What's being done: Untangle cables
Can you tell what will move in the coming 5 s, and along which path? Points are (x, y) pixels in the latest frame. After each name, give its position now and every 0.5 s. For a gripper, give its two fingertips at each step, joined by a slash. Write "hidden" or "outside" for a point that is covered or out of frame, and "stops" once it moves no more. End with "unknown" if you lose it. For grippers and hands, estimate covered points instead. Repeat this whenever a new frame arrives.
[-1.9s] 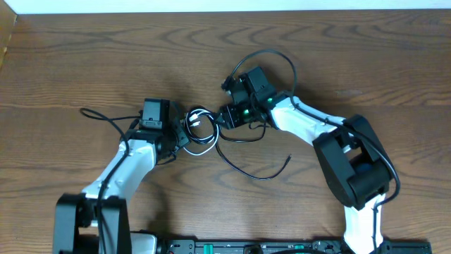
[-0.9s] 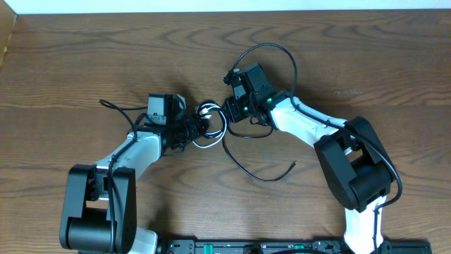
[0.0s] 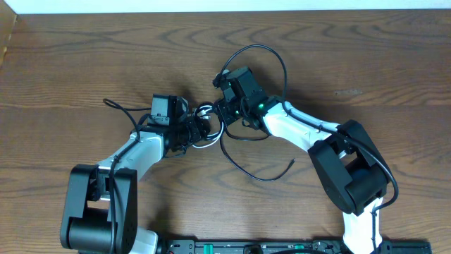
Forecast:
black cable: (233, 140) (229, 147) (225, 155) (225, 160) (226, 161) (226, 161) (225, 161) (222, 160) (220, 159) (220, 157) (223, 155)
white cable: (208, 127) (208, 130) (208, 132) (209, 135) (210, 135) (209, 135) (208, 135) (205, 135) (202, 135) (203, 132) (206, 132)
robot's left gripper: (197, 135)/(208, 129) (201, 133)/(202, 132) (199, 130)/(200, 130) (200, 136)/(201, 136) (200, 135)/(201, 135) (199, 136)/(200, 136) (199, 136)/(200, 136) (199, 136)/(200, 136) (194, 136)/(195, 136) (188, 136)/(189, 135) (187, 136)/(188, 135)
robot's right gripper: (213, 108)/(222, 104) (224, 113)/(225, 112) (224, 133)/(224, 133) (218, 133)/(221, 130) (215, 130)/(223, 122) (218, 135)/(223, 130) (213, 129)/(221, 121) (219, 128)/(228, 120) (218, 133)/(218, 133) (217, 127)/(217, 127) (231, 126)/(231, 126)

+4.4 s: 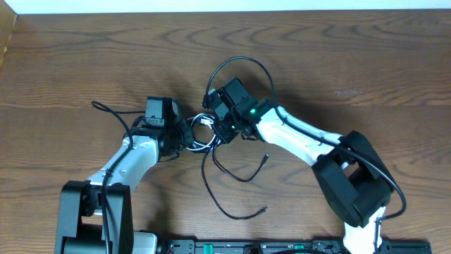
black cable: (220, 158) (221, 154) (230, 158) (229, 159) (227, 159) (216, 149) (207, 140) (205, 143) stops
white cable: (202, 133) (205, 132) (212, 134) (211, 136) (212, 137) (200, 136) (189, 138) (185, 134) stops
robot's left gripper: (189, 136)/(190, 135) (187, 136)/(188, 135) (184, 134)/(193, 130) (191, 123)/(202, 119) (192, 129)/(206, 126) (177, 137)/(190, 133) (151, 148)/(166, 139) (155, 145)/(168, 136) (161, 144)/(172, 136) stops
robot's right gripper: (216, 127)/(216, 127) (229, 127)/(229, 127) (238, 134)/(238, 134) (236, 136)/(236, 136) (233, 138)/(233, 138) (238, 138)/(238, 138) (248, 131)/(248, 131) (251, 118)/(269, 116) (217, 117)/(231, 111) (198, 140)/(215, 129) (195, 134)/(213, 123)

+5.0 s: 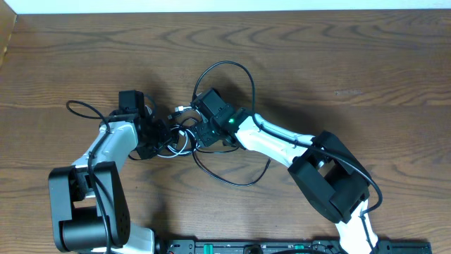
black cable: (204, 145) (204, 145) (206, 144) (210, 142) (213, 138) (214, 135) (215, 132) (216, 128) (218, 125) (225, 119) (230, 115)
white cable: (184, 133) (183, 133) (185, 134) (192, 137) (195, 137) (197, 136) (199, 134) (203, 128) (206, 125) (218, 122) (224, 118)
robot's left gripper: (162, 146)/(174, 138) (163, 146)/(174, 138) (162, 146)/(174, 139) (163, 149)/(178, 142) (161, 150)/(178, 143) (161, 151)/(179, 143) (161, 150)/(179, 143) (153, 150)/(170, 140) (148, 149)/(170, 138) (119, 149)/(144, 130) (131, 144)/(155, 123)
robot's right gripper: (195, 134)/(213, 123) (192, 136)/(208, 126) (201, 133)/(216, 123) (209, 135)/(227, 124) (218, 137)/(237, 123) (223, 136)/(243, 121) (230, 129)/(251, 116) (242, 121)/(264, 110) (244, 119)/(267, 108) (249, 116)/(272, 106) (255, 112)/(278, 102)

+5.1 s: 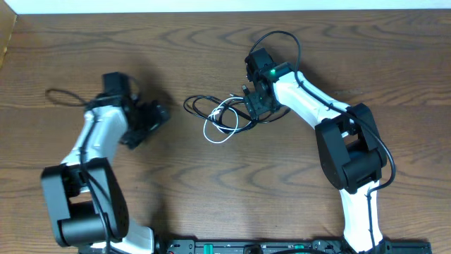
black cable: (231, 114) (231, 114) (230, 115) (223, 120) (204, 121) (182, 126) (193, 126) (191, 127) stops
white cable: (225, 118) (225, 118) (225, 119) (224, 121) (220, 117) (218, 110) (228, 115) (229, 119) (226, 123) stops
robot's left gripper: (142, 136)/(166, 117) (169, 120)/(197, 107) (177, 122)/(204, 110) (149, 143)/(178, 132) (119, 157)/(146, 141) (112, 167)/(134, 144) (125, 146)/(148, 124) (168, 129)/(194, 120) (177, 133)/(202, 126) (188, 134)/(213, 129) (210, 126)/(225, 125)
robot's right gripper: (254, 112)/(278, 102) (254, 112)/(278, 102) (254, 112)/(278, 102) (254, 112)/(278, 102) (251, 113)/(275, 102) (253, 111)/(279, 101) (255, 114)/(277, 103) (252, 118)/(258, 115) (241, 119)/(246, 117) (242, 121)/(250, 118) (239, 119)/(247, 116)

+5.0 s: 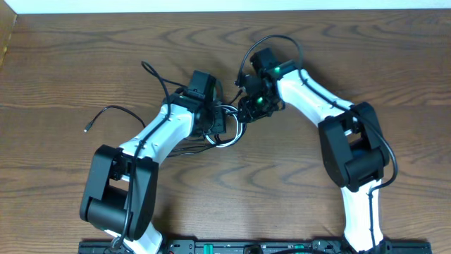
black cable: (189, 129) (189, 129) (189, 129) (194, 131) (194, 127) (194, 122) (195, 125) (195, 127) (198, 127) (208, 126) (228, 119)
white cable: (224, 125) (225, 126) (225, 126) (223, 128) (221, 124) (220, 121) (221, 121) (222, 122) (225, 122) (230, 119) (243, 114)
robot's left gripper: (210, 126)/(225, 125) (214, 124)/(227, 123) (213, 126)/(227, 125) (215, 127)/(216, 127) (206, 99)/(207, 100) (209, 105)/(210, 105) (215, 122)/(216, 121) (216, 119)/(217, 118) (218, 119)/(219, 119) (213, 118)/(214, 118) (209, 125)/(210, 125)
robot's right gripper: (239, 119)/(247, 116) (243, 116)/(251, 114) (243, 116)/(251, 115) (246, 114)/(252, 113) (249, 98)/(253, 99) (247, 97)/(249, 97) (239, 115)/(245, 113) (242, 119)/(249, 114) (247, 114)/(256, 109) (257, 112)/(267, 107) (287, 106)/(301, 104)

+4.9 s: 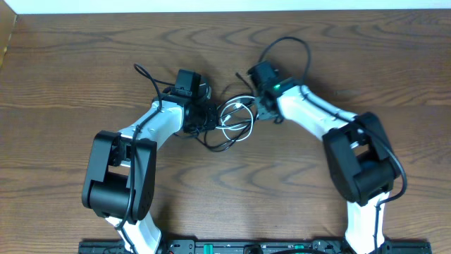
black cable: (222, 120) (251, 116) (248, 116) (236, 117) (231, 117) (226, 117) (222, 118) (221, 116) (220, 115) (216, 117) (212, 122)
white cable: (236, 117) (272, 102) (266, 103) (248, 108) (245, 106) (239, 108) (232, 111) (225, 113) (219, 114) (218, 116) (215, 121)
robot's left gripper: (214, 123)/(215, 123) (205, 124)/(206, 124) (215, 114)/(234, 111) (227, 111)/(248, 109) (212, 115)/(232, 112) (201, 114)/(222, 113) (194, 118)/(214, 117) (175, 120)/(197, 117) (175, 121)/(197, 117) (176, 121)/(197, 118) (174, 130)/(196, 126)
robot's right gripper: (271, 111)/(285, 108) (304, 102)/(317, 102) (273, 113)/(282, 109) (268, 115)/(281, 109) (265, 112)/(283, 105) (263, 112)/(281, 104) (260, 114)/(279, 106) (278, 109)/(298, 103) (280, 110)/(295, 106) (256, 116)/(273, 109) (244, 120)/(252, 116)

